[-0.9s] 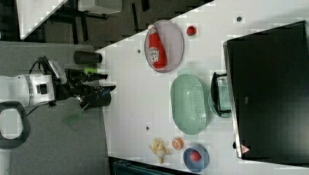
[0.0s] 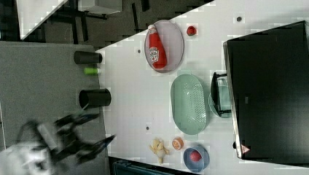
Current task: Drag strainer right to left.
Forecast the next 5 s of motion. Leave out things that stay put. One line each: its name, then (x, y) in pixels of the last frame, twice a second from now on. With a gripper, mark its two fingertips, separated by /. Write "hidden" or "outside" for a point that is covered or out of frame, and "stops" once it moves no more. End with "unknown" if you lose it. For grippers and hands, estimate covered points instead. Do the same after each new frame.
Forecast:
green oval strainer: (189, 104) (189, 104) (188, 104) (184, 103) (179, 101) (180, 93) (182, 84) (183, 79) stops
black robot gripper: (100, 115)/(116, 135) (132, 106)/(143, 125) (164, 96)/(170, 114) (174, 94)/(178, 111) (176, 93)/(180, 109) (170, 95)/(173, 111) (162, 96)/(165, 113) (155, 97)/(157, 114) (148, 98)/(150, 114) (141, 99)/(142, 115) (134, 100)/(135, 116)

